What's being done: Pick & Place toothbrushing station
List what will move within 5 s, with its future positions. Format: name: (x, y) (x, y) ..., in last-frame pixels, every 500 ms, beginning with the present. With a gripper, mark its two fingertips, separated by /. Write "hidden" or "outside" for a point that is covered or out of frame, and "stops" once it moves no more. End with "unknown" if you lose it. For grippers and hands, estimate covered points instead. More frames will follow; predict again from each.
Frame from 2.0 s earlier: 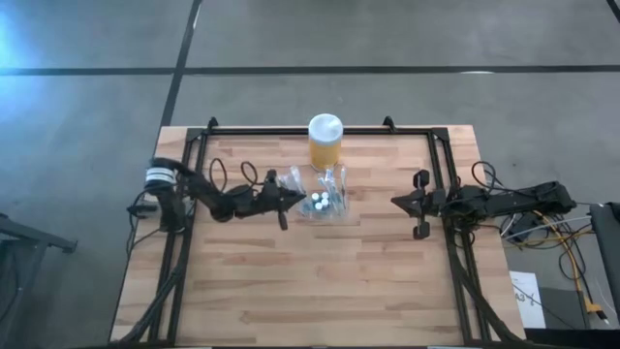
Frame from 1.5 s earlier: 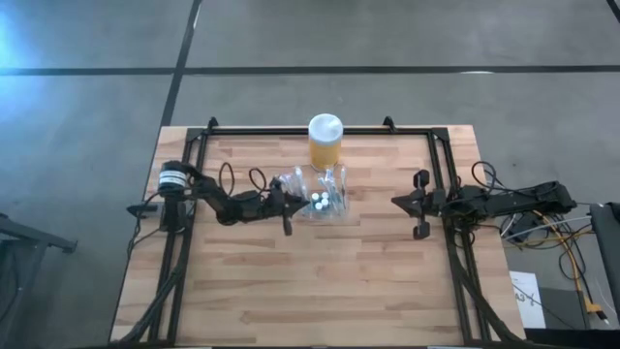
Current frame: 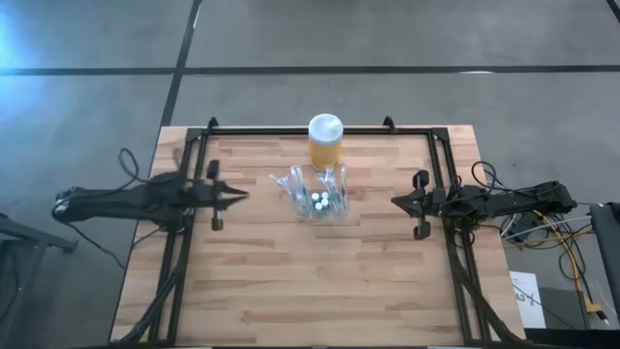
robot's left gripper: (248, 192)/(249, 196) (235, 208)/(235, 208) (234, 201)/(234, 201) (242, 207)/(242, 207) stops

